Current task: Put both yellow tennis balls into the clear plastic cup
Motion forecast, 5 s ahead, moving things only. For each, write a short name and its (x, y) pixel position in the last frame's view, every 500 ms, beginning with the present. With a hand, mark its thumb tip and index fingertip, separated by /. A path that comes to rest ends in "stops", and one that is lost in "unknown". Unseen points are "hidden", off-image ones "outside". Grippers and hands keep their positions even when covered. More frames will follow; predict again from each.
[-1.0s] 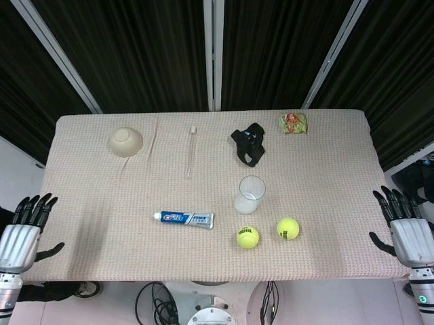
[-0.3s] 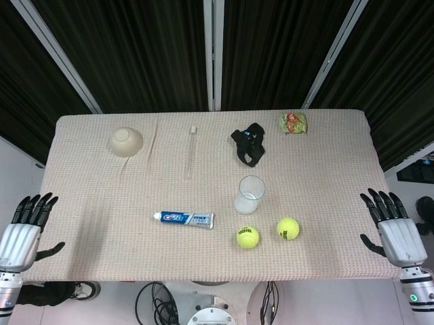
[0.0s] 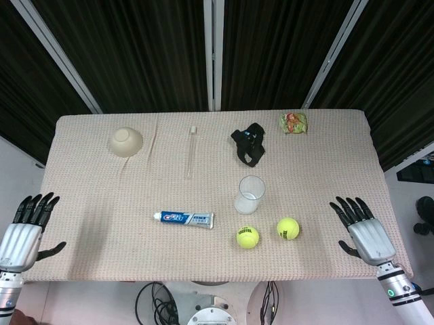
yellow tennis ball: (288, 229) (288, 229) (288, 229) (288, 218) (275, 190) (256, 186) (247, 199) stops
left robot hand: (65, 243)/(58, 197) (64, 244)/(56, 197) (62, 244)/(55, 198) (62, 245)/(54, 198) (63, 245)/(55, 199) (62, 245)/(54, 198) (61, 244)/(53, 198) (58, 244)/(49, 197) stops
right robot hand: (340, 242)/(330, 203) (304, 244)/(287, 211) (290, 241)/(274, 213) (289, 229)/(278, 208) (277, 202)/(264, 178) (260, 196)/(246, 170) (259, 206)/(240, 170) (263, 235)/(238, 203) (273, 249)/(249, 220) (263, 248)/(240, 221) (253, 248)/(231, 224)

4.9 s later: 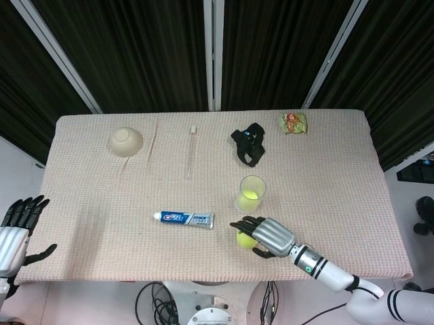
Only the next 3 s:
yellow tennis ball: (248, 238) (247, 233) (244, 217) (255, 184) (252, 188) (252, 191) (252, 193)
right robot hand: (253, 249)/(230, 224) (252, 244)/(234, 226) (250, 230)/(233, 211) (259, 197)/(245, 176) (258, 200)/(241, 169) (326, 207)/(318, 171) (367, 212)/(364, 172)

